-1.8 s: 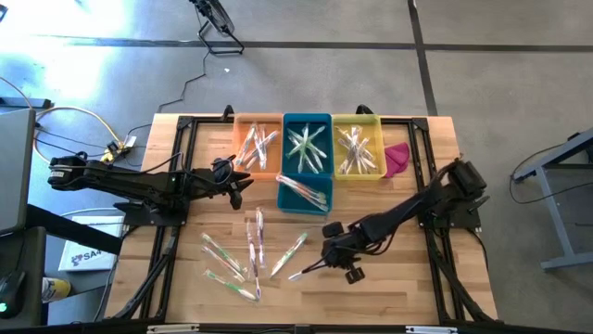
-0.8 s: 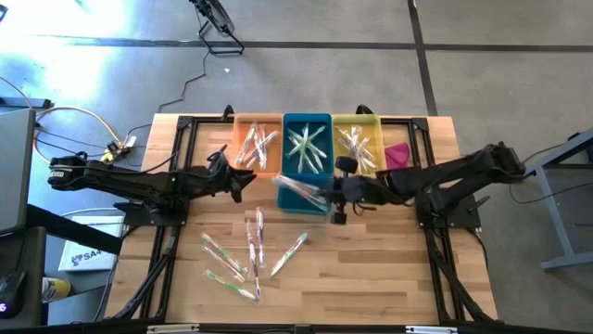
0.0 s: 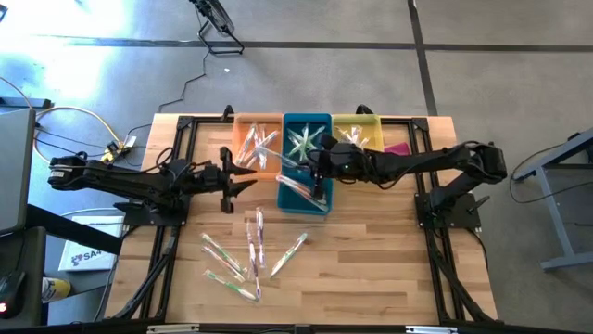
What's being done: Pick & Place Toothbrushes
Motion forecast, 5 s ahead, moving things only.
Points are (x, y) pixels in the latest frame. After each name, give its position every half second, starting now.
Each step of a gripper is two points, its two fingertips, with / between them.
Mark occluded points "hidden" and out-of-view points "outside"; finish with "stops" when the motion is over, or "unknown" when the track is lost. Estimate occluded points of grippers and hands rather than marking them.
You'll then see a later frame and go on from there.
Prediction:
wrapped blue toothbrush: (281, 158) (272, 173) (272, 175) (274, 177) (276, 178) (276, 178) (276, 177) (273, 168) (259, 147) (254, 144) (258, 148)
robot's left gripper: (257, 173)/(258, 181) (259, 170)/(259, 178) (264, 171)/(264, 179) (264, 175)/(263, 183) (275, 175)/(275, 183) (277, 177)/(276, 183) (277, 177)/(277, 178) (275, 166)/(275, 167) (256, 135)/(256, 136) (253, 140)/(253, 140) (258, 144)/(258, 144)
robot's right gripper: (296, 167)/(296, 166) (292, 180)/(292, 179) (292, 181)/(292, 180) (293, 182)/(293, 181) (293, 182)/(293, 181) (294, 182)/(294, 181) (294, 183)/(294, 181) (298, 186)/(299, 174) (311, 183)/(313, 169) stops

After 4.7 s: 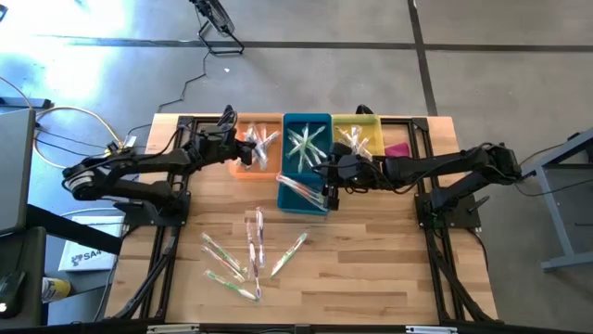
robot's left gripper: (256, 144)/(256, 144) (257, 144)/(259, 145) (255, 132)/(261, 135) (257, 129)/(262, 133) (266, 143)/(268, 146) (266, 155)/(266, 156) (266, 157)/(266, 157) (268, 166)/(268, 166) (271, 179)/(271, 179) (272, 214)/(272, 215) (284, 231)/(284, 231)
robot's right gripper: (310, 182)/(313, 169) (310, 182)/(313, 169) (310, 182)/(313, 169) (310, 182)/(313, 169) (311, 181)/(314, 167) (325, 179)/(325, 176) (322, 172)/(322, 172) (333, 158)/(333, 157) (352, 157)/(352, 157) (352, 160)/(352, 159) (351, 163)/(351, 163)

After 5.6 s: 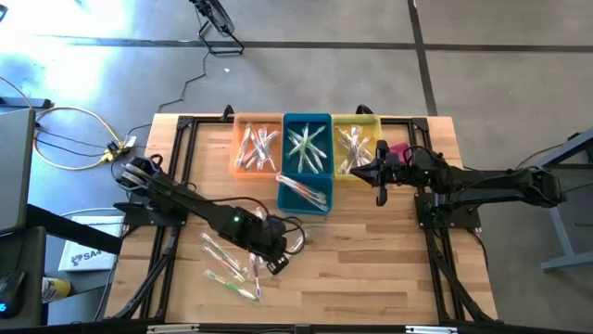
wrapped green toothbrush: (289, 254) (289, 254) (289, 254) (289, 254) (287, 253) (291, 255) (299, 254) (301, 206) (306, 151) (306, 130) (305, 136)
robot's left gripper: (276, 250)/(276, 251) (273, 252)/(281, 258) (278, 255)/(287, 263) (281, 258)/(289, 267) (281, 260)/(285, 263) (285, 265)/(286, 265) (293, 261)/(293, 262) (285, 209)/(286, 210) (287, 162)/(288, 163) (303, 131)/(304, 131) (300, 144)/(301, 145)

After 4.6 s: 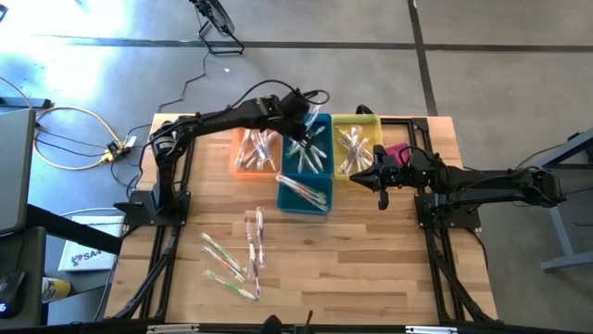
wrapped green toothbrush: (306, 128) (305, 137) (305, 140) stops
robot's left gripper: (303, 132)/(305, 132) (301, 145)/(302, 145) (299, 147)/(301, 148) (298, 146)/(302, 149) (298, 146)/(303, 149) (299, 144)/(304, 148) (297, 161)/(300, 167) (275, 202)/(275, 208) (274, 205)/(274, 209) (274, 215)/(275, 217) (273, 239)/(277, 242)

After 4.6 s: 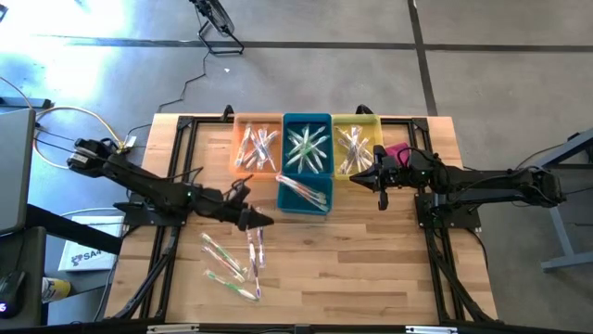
robot's left gripper: (273, 222)/(274, 223) (266, 238)/(271, 241) (259, 223)/(266, 225) (258, 223)/(265, 226) (257, 225)/(264, 227) (260, 225)/(267, 227) stops

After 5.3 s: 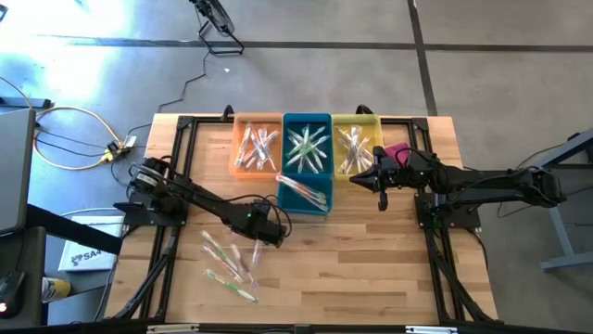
wrapped purple toothbrush: (259, 238) (259, 238) (277, 242) (315, 199) (328, 189) (340, 178) (343, 177) (343, 178) (344, 179) (346, 181) (347, 184)
robot's left gripper: (264, 229)/(265, 230) (265, 230)/(266, 231) (288, 232)/(289, 233) (327, 188)/(328, 190) (349, 172)/(349, 173) (351, 173)/(351, 174) (349, 176)/(349, 178) (349, 178)/(349, 179) (348, 178)/(349, 179) (354, 179)/(354, 180) (355, 181)/(355, 182)
robot's right gripper: (350, 179)/(350, 179) (350, 179)/(350, 179) (350, 179)/(350, 179) (350, 179)/(350, 179) (350, 182)/(350, 182) (348, 182)/(348, 182) (341, 181)/(341, 181) (341, 180)/(341, 180) (343, 192)/(341, 181) (344, 195)/(342, 185) (343, 189)/(342, 186)

